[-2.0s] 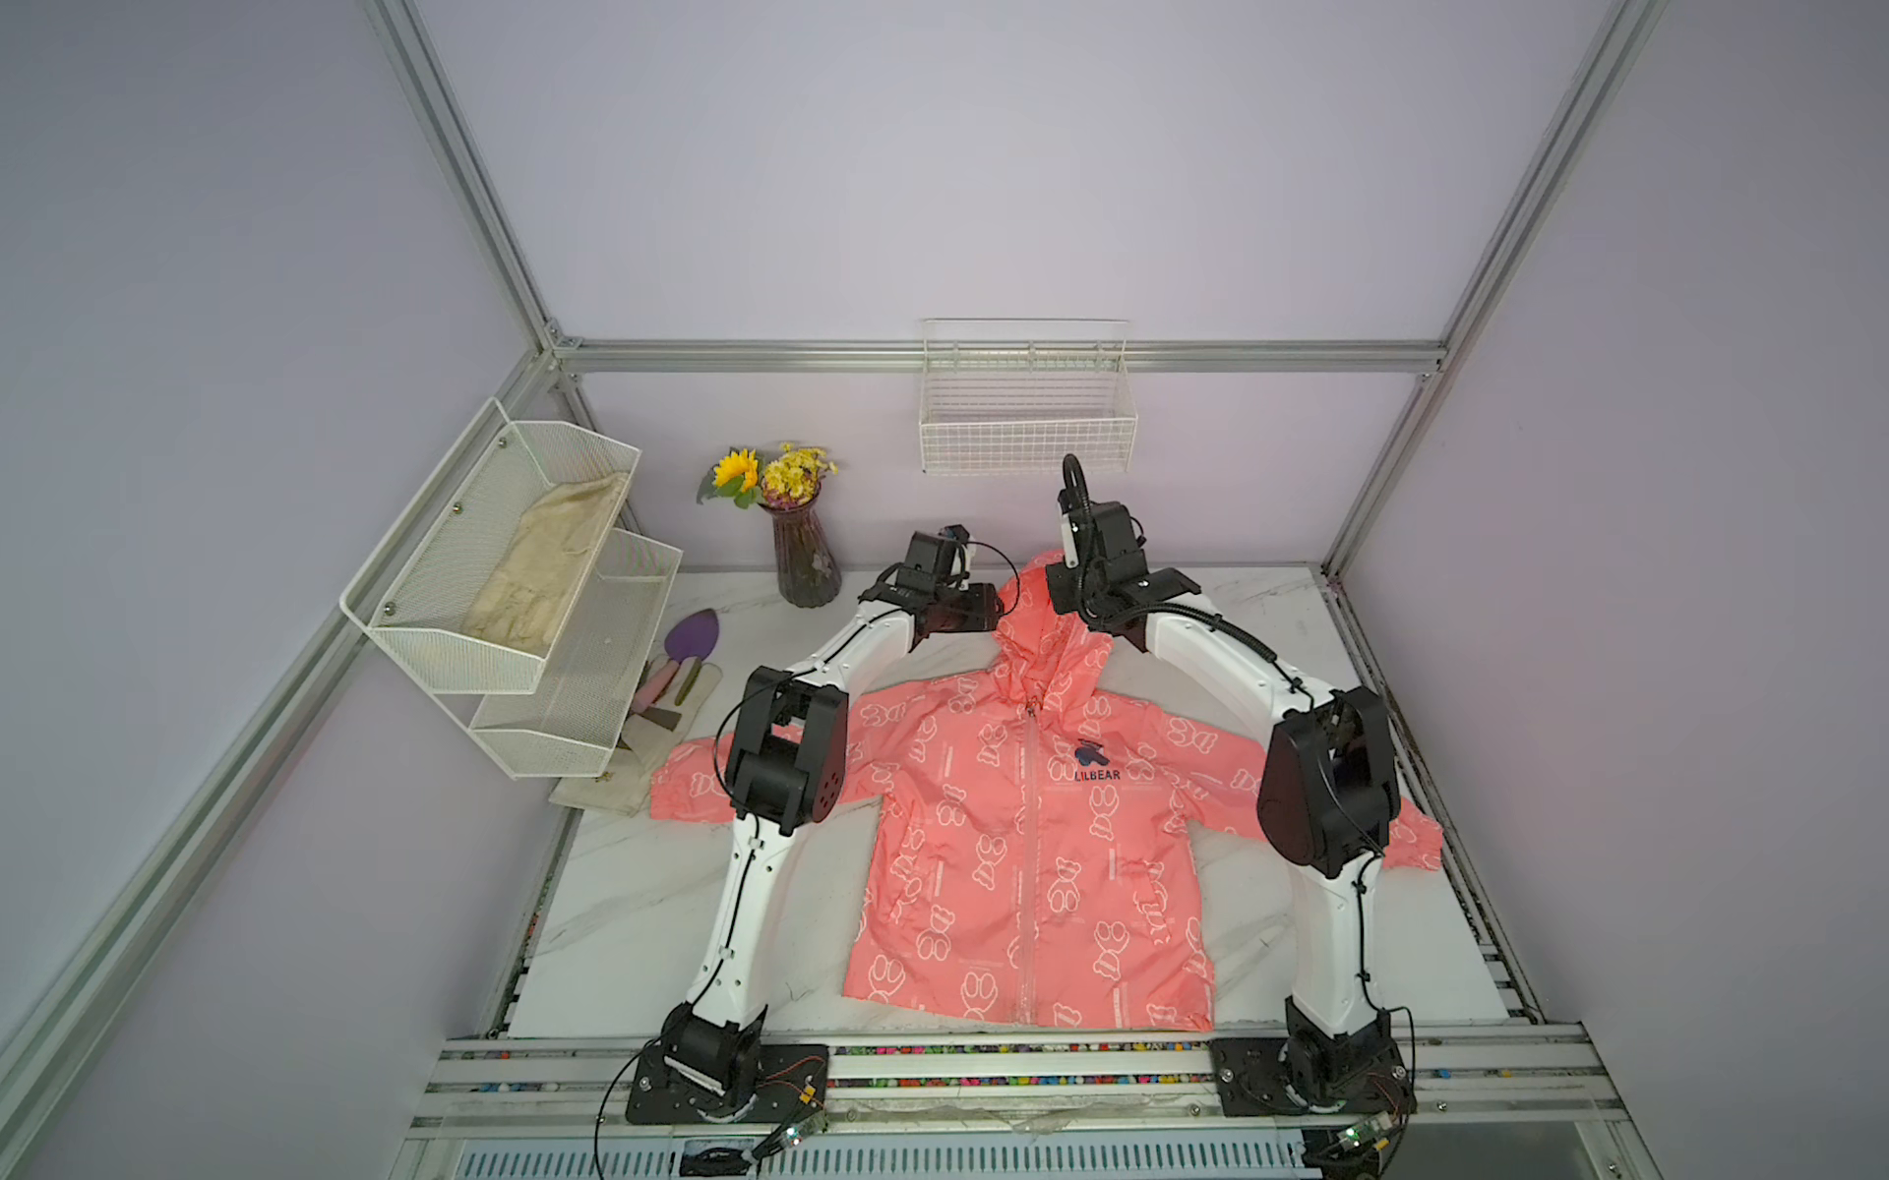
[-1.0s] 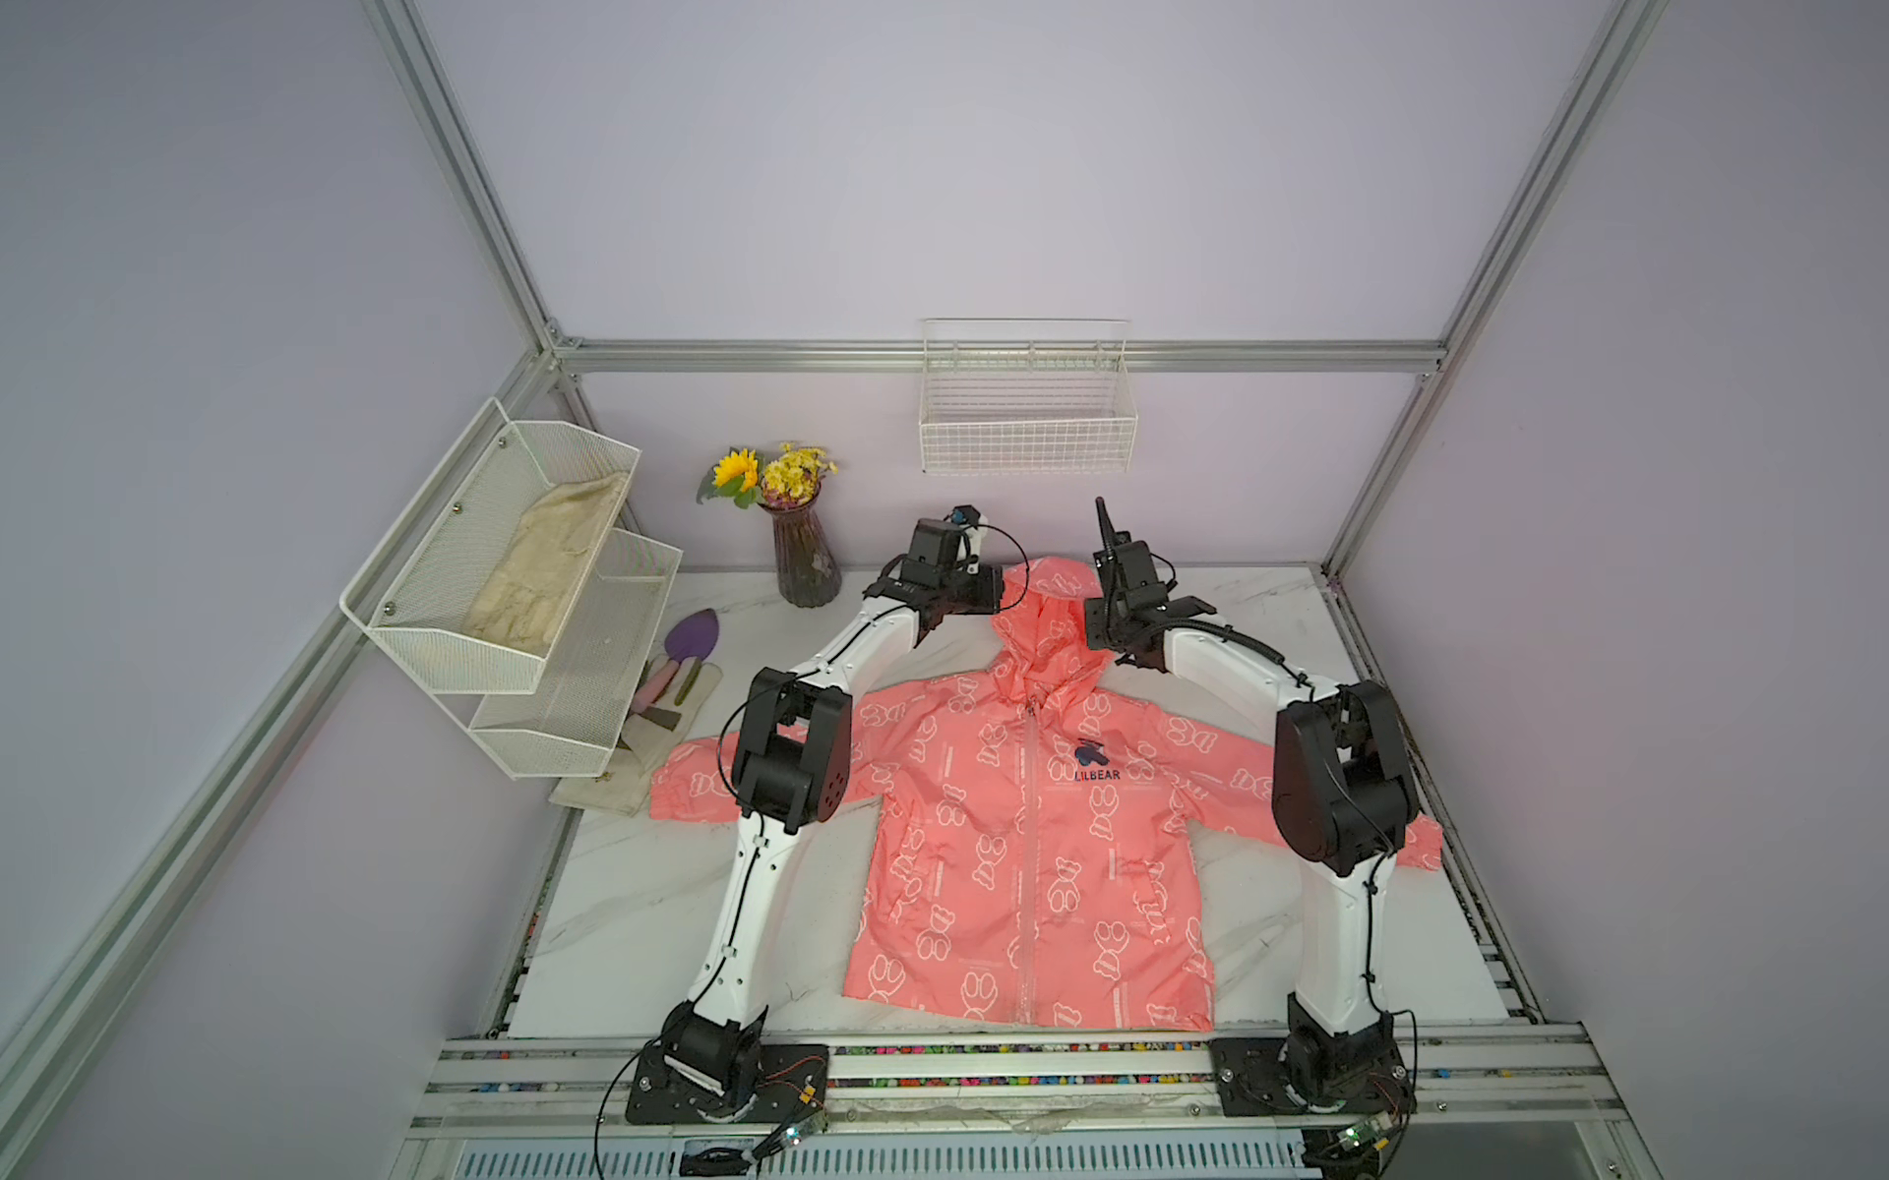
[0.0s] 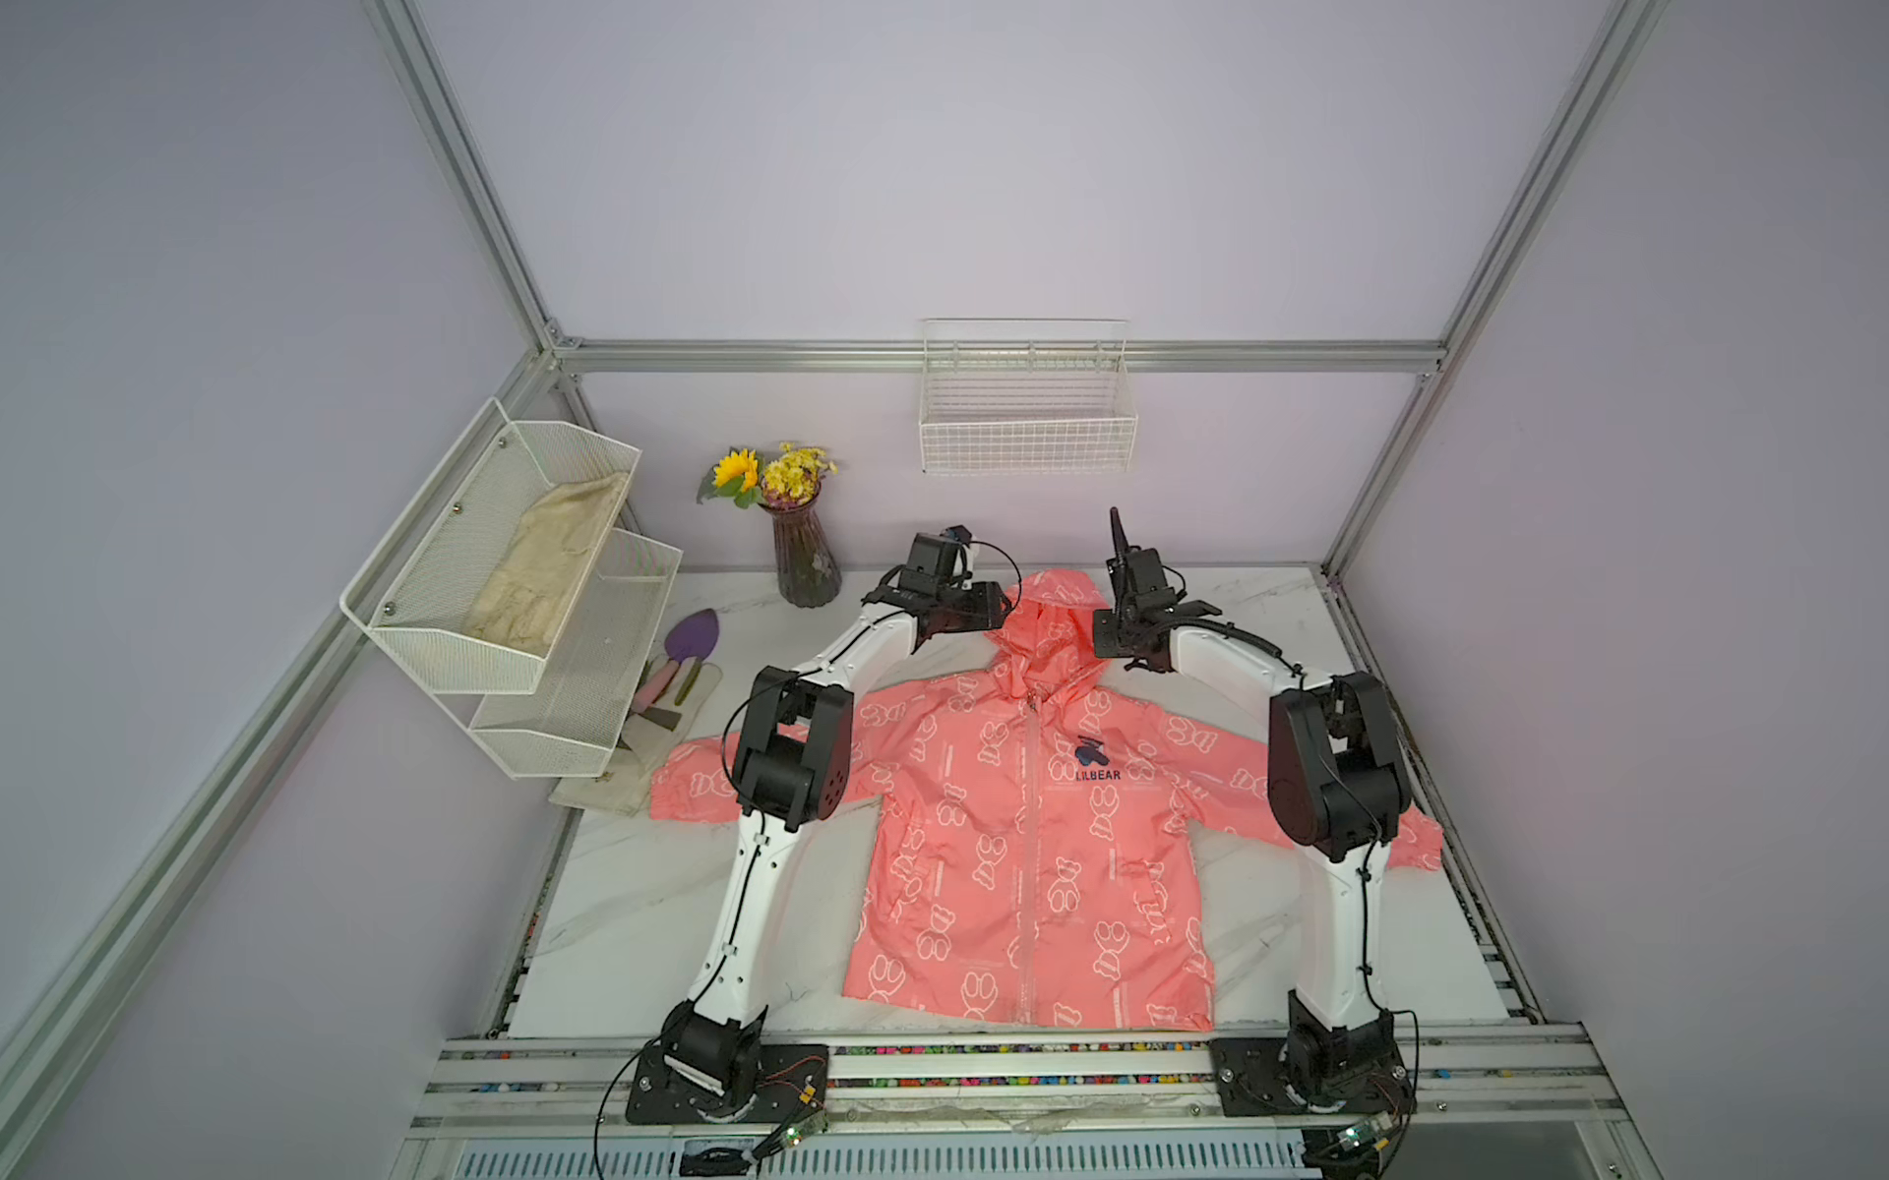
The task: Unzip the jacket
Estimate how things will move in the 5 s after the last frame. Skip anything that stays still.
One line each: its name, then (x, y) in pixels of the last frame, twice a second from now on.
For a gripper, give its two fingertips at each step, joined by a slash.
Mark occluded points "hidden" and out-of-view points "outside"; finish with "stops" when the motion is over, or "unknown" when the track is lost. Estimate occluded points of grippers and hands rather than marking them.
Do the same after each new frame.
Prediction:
robot's left gripper: (982, 610)/(1012, 607) (987, 637)/(1008, 634) (988, 629)/(989, 629) (976, 578)/(977, 578) (943, 639)/(950, 636) (909, 654)/(944, 642) (943, 608)/(961, 603) (1009, 606)/(1017, 602) (971, 631)/(977, 627) (950, 619)/(971, 614) (929, 562)/(980, 599)
robot's right gripper: (1119, 631)/(1120, 631) (1120, 629)/(1121, 629) (1131, 632)/(1132, 632) (1133, 609)/(1133, 609) (1114, 648)/(1115, 648) (1122, 666)/(1152, 672) (1112, 634)/(1128, 639) (1069, 623)/(1069, 624) (1087, 634)/(1088, 634) (1086, 609)/(1093, 616) (1055, 623)/(1070, 623)

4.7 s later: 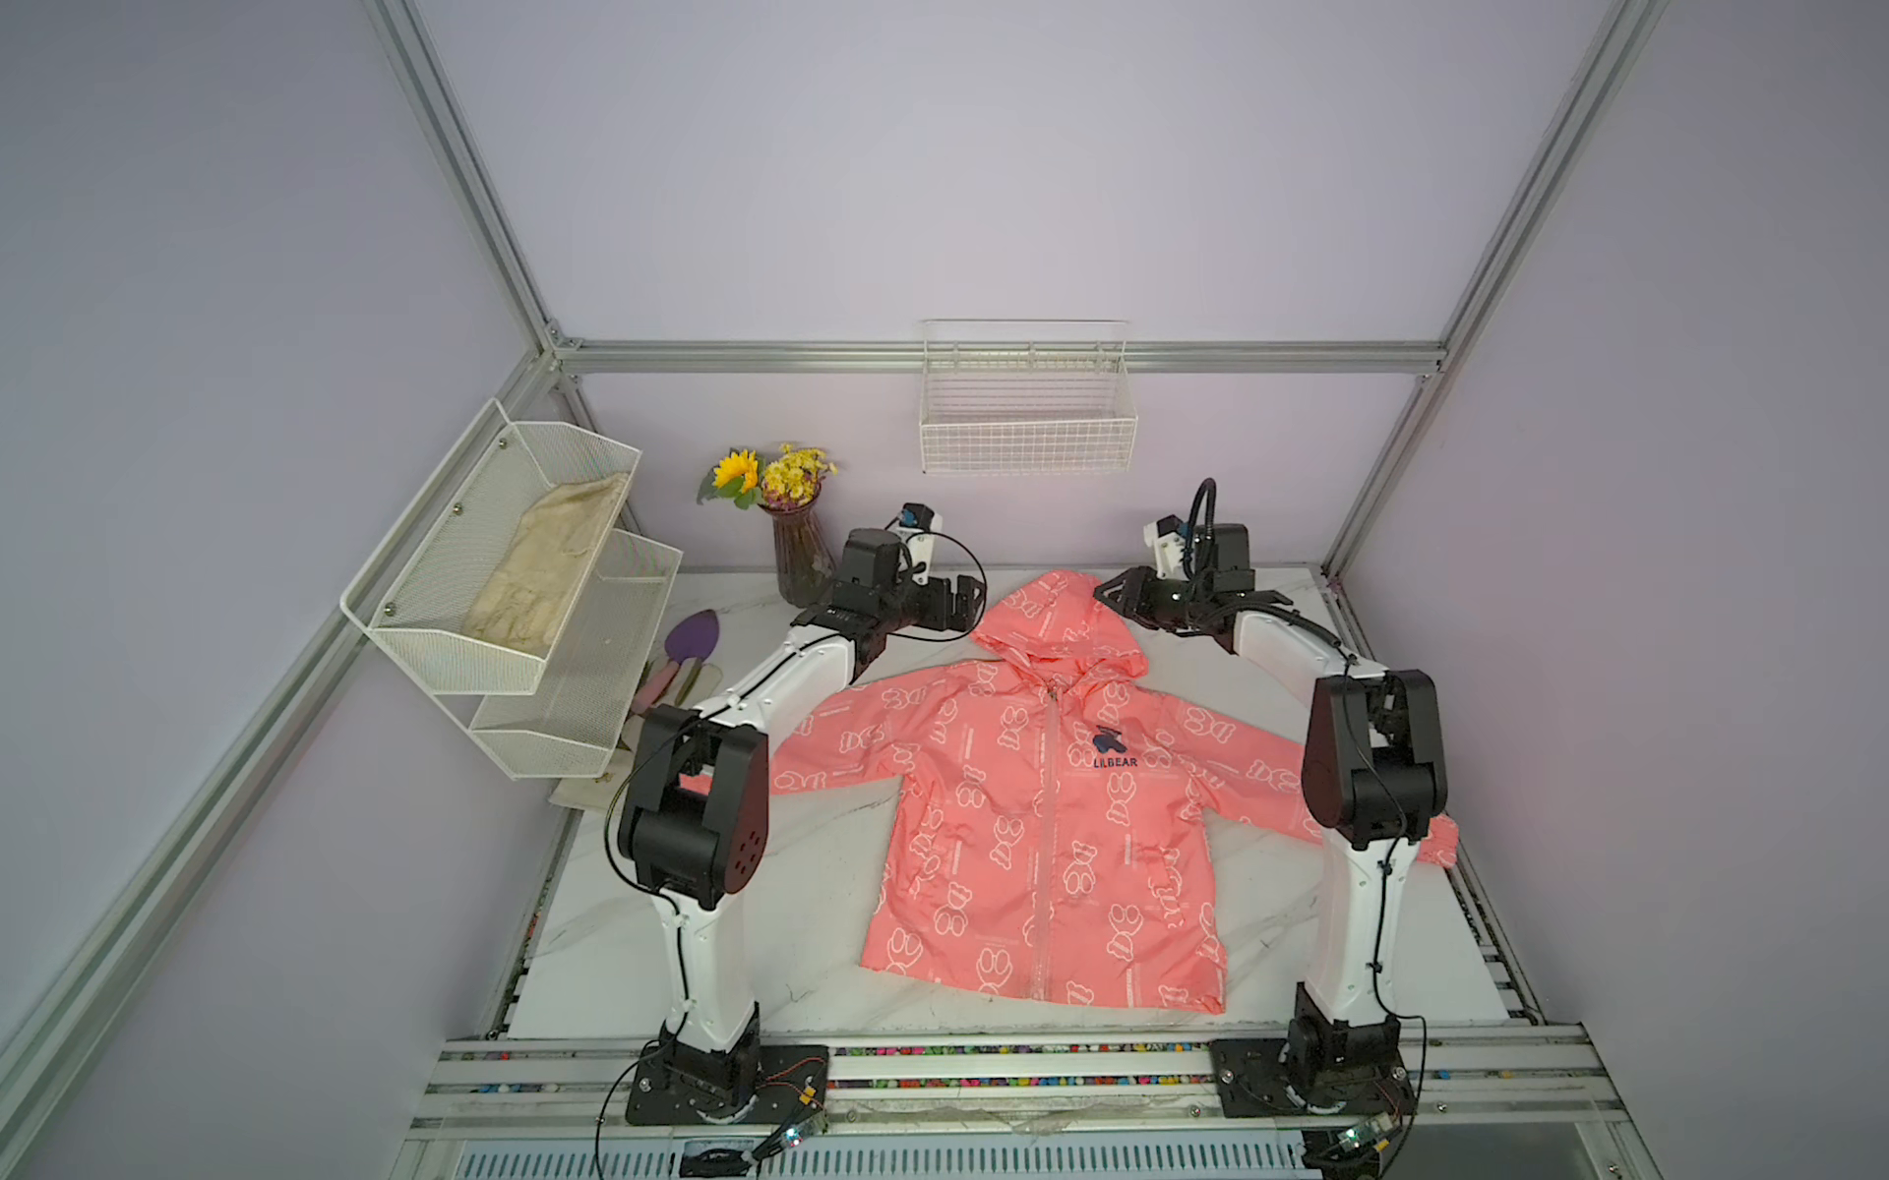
pink hooded jacket: (1051, 796) (1051, 796) (1051, 796) (1051, 796) (1051, 796) (1051, 796) (1051, 796) (1053, 804) (1059, 821) stops
robot's left gripper: (926, 579)/(985, 590) (945, 606)/(981, 651) (958, 647)/(982, 688) (965, 660)/(986, 697) (972, 660)/(992, 697) (974, 662)/(992, 697) (975, 665)/(992, 699) (975, 665)/(992, 699) (981, 670)/(994, 704) (1005, 661)/(1008, 701) (1034, 669)/(1032, 705)
robot's right gripper: (1093, 593)/(1104, 599) (1035, 662)/(1050, 662) (1044, 684)/(1060, 683) (1044, 690)/(1061, 689) (1046, 694)/(1053, 694) (1044, 691)/(1050, 691) (1039, 679)/(1047, 679) (1043, 685)/(1047, 685) (1056, 703)/(1057, 703) stops

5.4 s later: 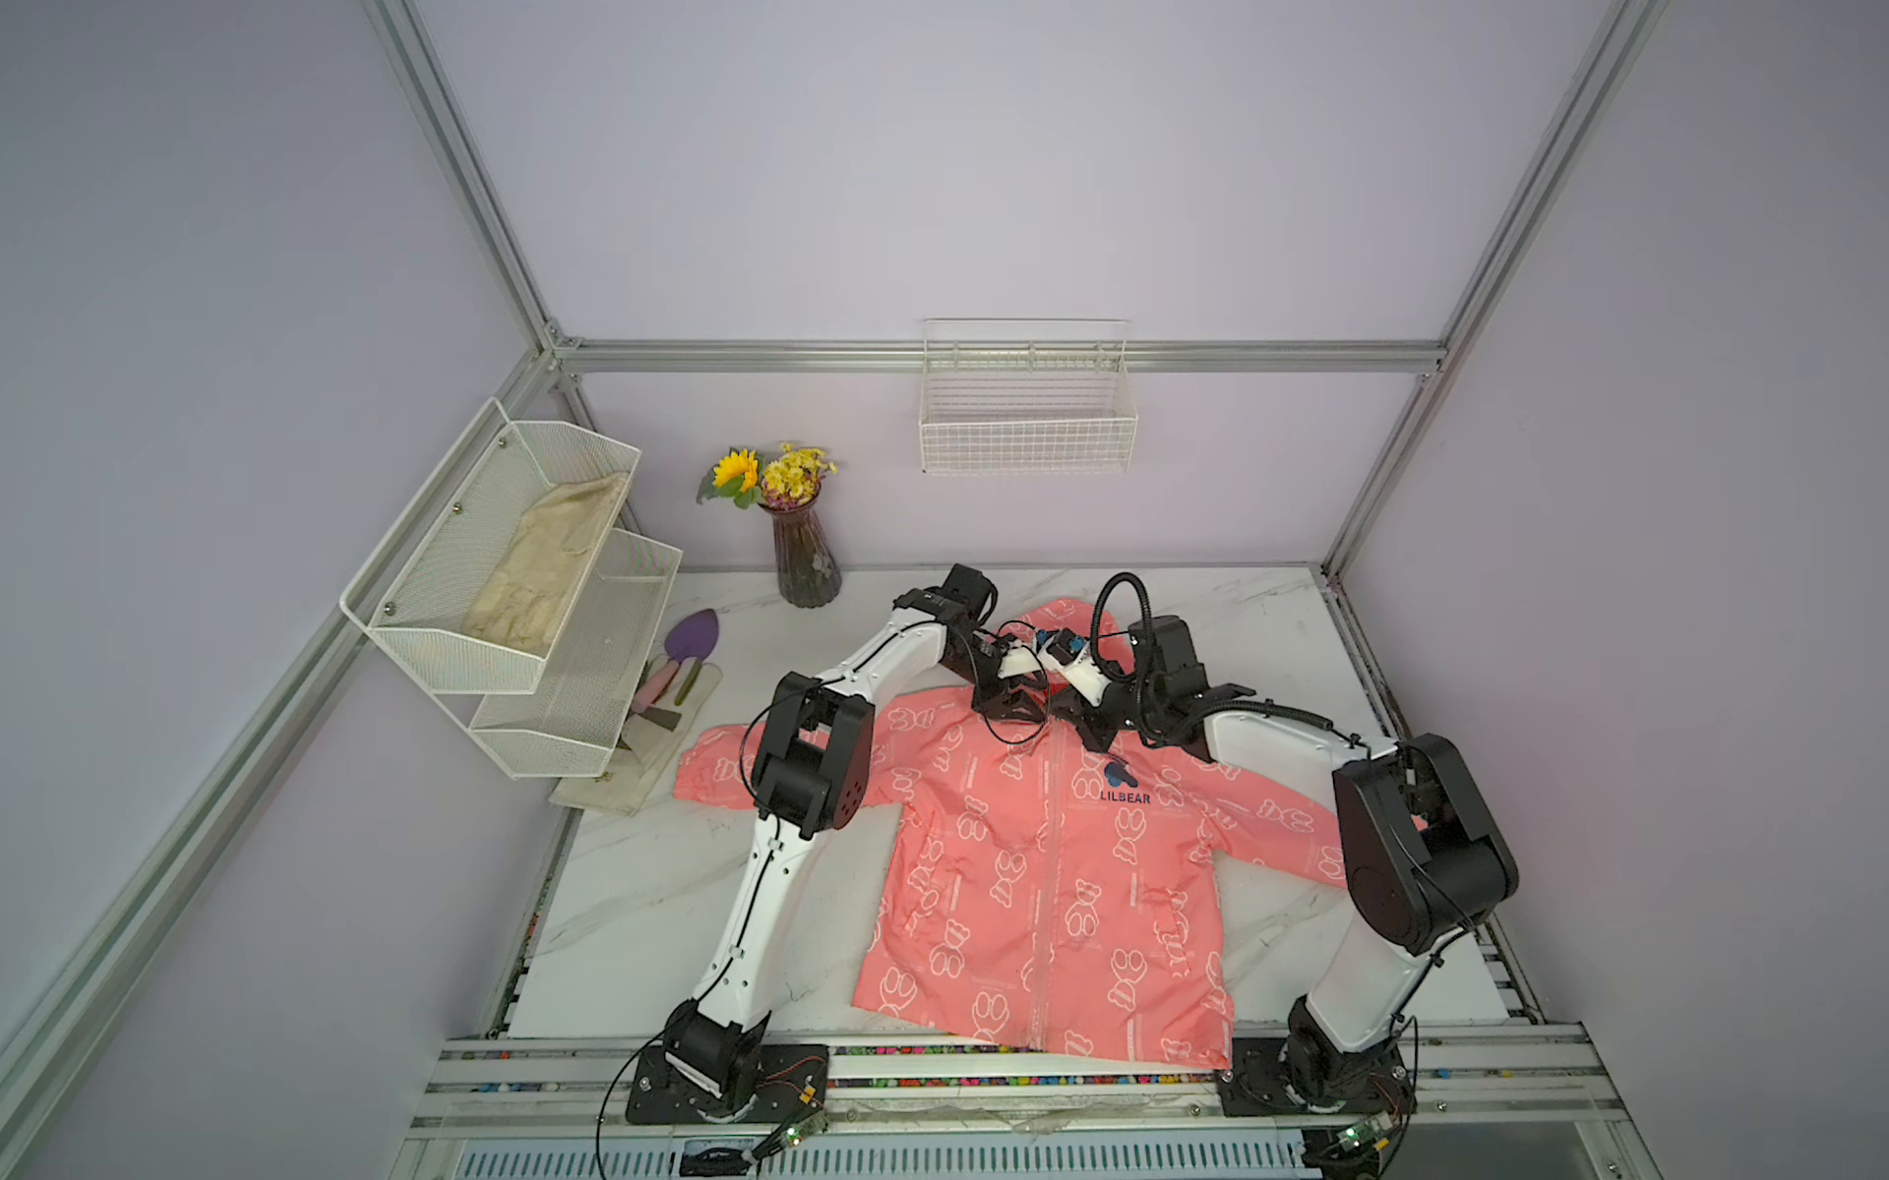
pink hooded jacket: (1054, 835) (1054, 833) (1047, 819) (1035, 797) (1032, 791) (1026, 782) (1017, 772) stops
robot's left gripper: (1048, 688)/(1045, 718) (1045, 691)/(1044, 699) (1029, 667)/(1030, 668) (996, 670)/(997, 671) (985, 679)/(985, 680) (975, 668)/(976, 669) (970, 662)/(971, 663) (968, 659)/(969, 661) (969, 659)/(970, 660) (965, 647)/(967, 650) (932, 627)/(968, 671)
robot's right gripper: (1045, 708)/(1045, 707) (1044, 706)/(1045, 705) (1035, 691)/(1036, 691) (1005, 718)/(1005, 717) (1007, 747)/(1008, 746) (995, 815)/(995, 814) (976, 891)/(976, 890) (970, 959)/(970, 958) (971, 972)/(971, 971) (976, 997)/(977, 994) (962, 911)/(990, 877)

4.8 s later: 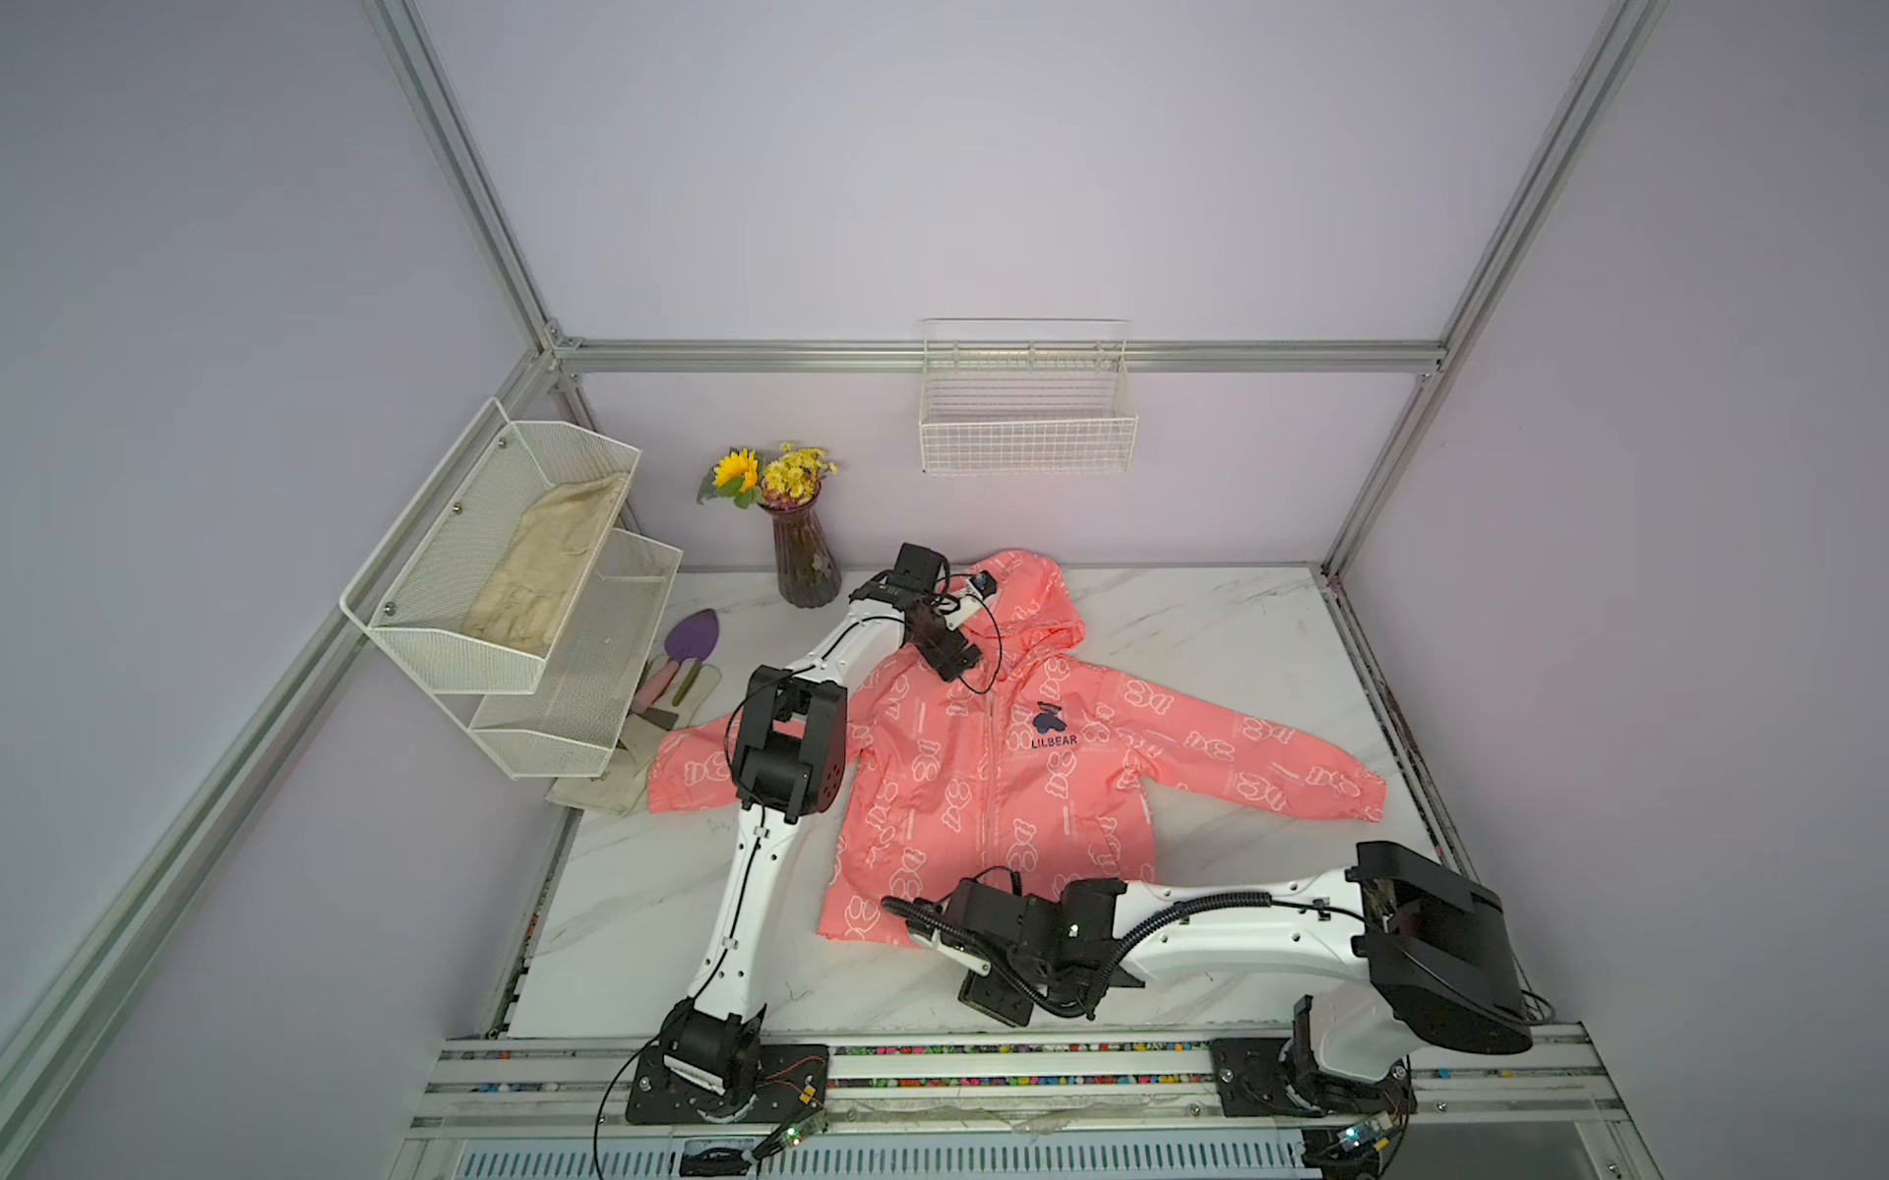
pink hooded jacket: (1009, 767) (1009, 773) (1024, 773) (1048, 767) (1071, 767) stops
robot's left gripper: (943, 620)/(976, 664) (904, 599)/(951, 641) (869, 618)/(929, 635) (874, 752)/(919, 744) (881, 751)/(934, 738) (899, 751)/(935, 741) (832, 660)/(895, 645) (801, 677)/(875, 673) (654, 688)/(728, 653) (667, 703)/(743, 679) (695, 708)/(773, 694)
robot's right gripper: (971, 994)/(988, 947) (1047, 775)/(1064, 774) (1148, 742)/(1150, 744) (1226, 708)/(1227, 709) (1228, 675)/(1231, 678) (1195, 722)/(1200, 725) (1222, 661)/(1229, 665) (1207, 694)/(1233, 702) (1209, 698)/(1263, 706) (1183, 710)/(1244, 711) (1183, 710)/(1244, 711)

